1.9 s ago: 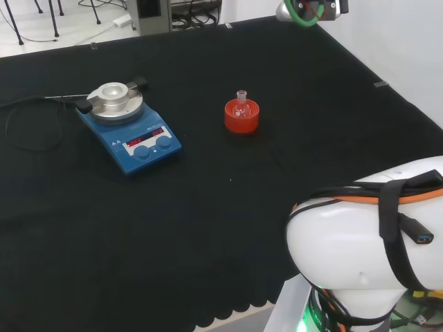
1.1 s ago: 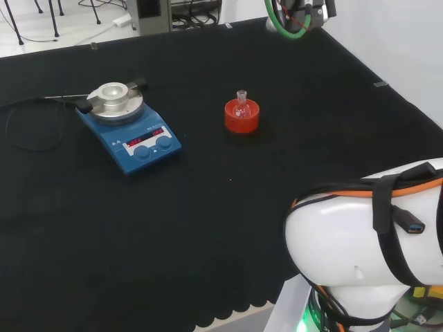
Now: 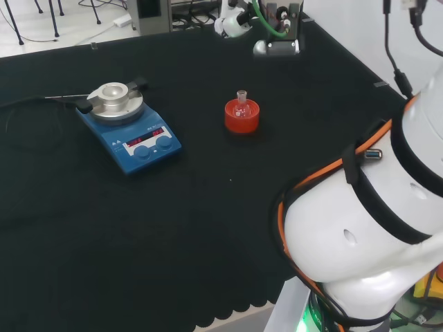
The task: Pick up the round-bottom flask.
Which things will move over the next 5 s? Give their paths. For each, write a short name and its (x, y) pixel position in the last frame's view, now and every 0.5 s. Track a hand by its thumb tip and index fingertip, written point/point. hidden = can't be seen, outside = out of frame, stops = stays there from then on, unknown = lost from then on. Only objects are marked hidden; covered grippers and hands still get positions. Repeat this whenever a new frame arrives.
white five-fingered robot hand: (219, 28)/(230, 3) (225, 43)/(236, 20) (232, 58)/(241, 36) (239, 73)/(247, 52) (245, 86)/(252, 62) (247, 93)/(253, 71) (246, 95)/(252, 74) (243, 98)/(249, 78) (241, 101)/(246, 81) (238, 103)/(243, 85) (236, 103)/(241, 87)

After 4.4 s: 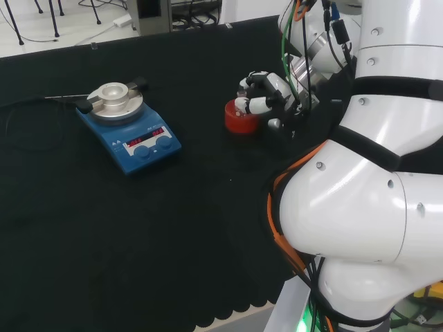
white five-fingered robot hand: (238, 103)/(243, 84) (237, 103)/(242, 86) (235, 103)/(241, 87) (235, 104)/(240, 87) (235, 104)/(240, 87) (235, 104)/(239, 86) (236, 103)/(240, 89) (238, 102)/(241, 91) (239, 101)/(242, 94) (234, 103)/(239, 90) (225, 104)/(231, 88)

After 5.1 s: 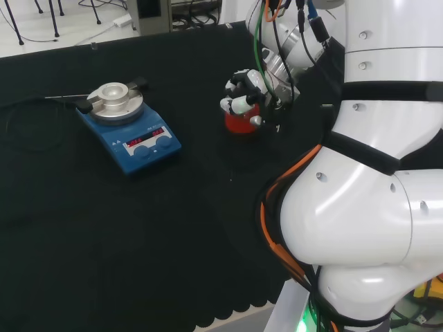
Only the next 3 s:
clear glass round-bottom flask: (237, 109) (237, 109) (237, 109) (237, 109) (237, 109) (236, 108) (238, 99)
white five-fingered robot hand: (224, 104)/(229, 88) (223, 107)/(228, 91) (222, 109)/(227, 93) (221, 109)/(228, 94) (221, 108)/(226, 100) (221, 105)/(225, 98) (224, 93)/(227, 86)

